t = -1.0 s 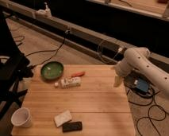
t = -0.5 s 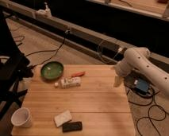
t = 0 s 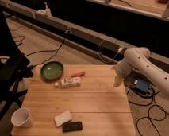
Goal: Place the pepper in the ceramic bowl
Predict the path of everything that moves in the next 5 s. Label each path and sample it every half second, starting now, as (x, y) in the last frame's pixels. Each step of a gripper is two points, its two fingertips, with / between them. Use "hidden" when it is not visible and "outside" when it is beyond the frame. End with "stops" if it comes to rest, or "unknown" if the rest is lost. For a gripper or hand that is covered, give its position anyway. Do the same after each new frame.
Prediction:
robot's right gripper: (115, 87)/(112, 71) (115, 87)/(112, 71) (115, 85)/(113, 69) (109, 82)/(108, 66) (95, 79)/(93, 64) (96, 79)/(93, 64) (96, 74)/(93, 59) (89, 72)/(86, 58) (84, 75)/(80, 62) (82, 77)/(79, 64) (81, 76)/(79, 69)

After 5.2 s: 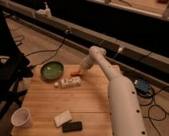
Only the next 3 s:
red chili pepper: (77, 73) (77, 69) (75, 65) (68, 61) (56, 65) (51, 69) (50, 68)
robot's right gripper: (81, 75)/(79, 71) (81, 74)/(80, 72) (79, 67)/(79, 65) (74, 63)/(73, 60) (61, 67)/(60, 65) (55, 73)/(53, 68) (58, 75)/(52, 63)

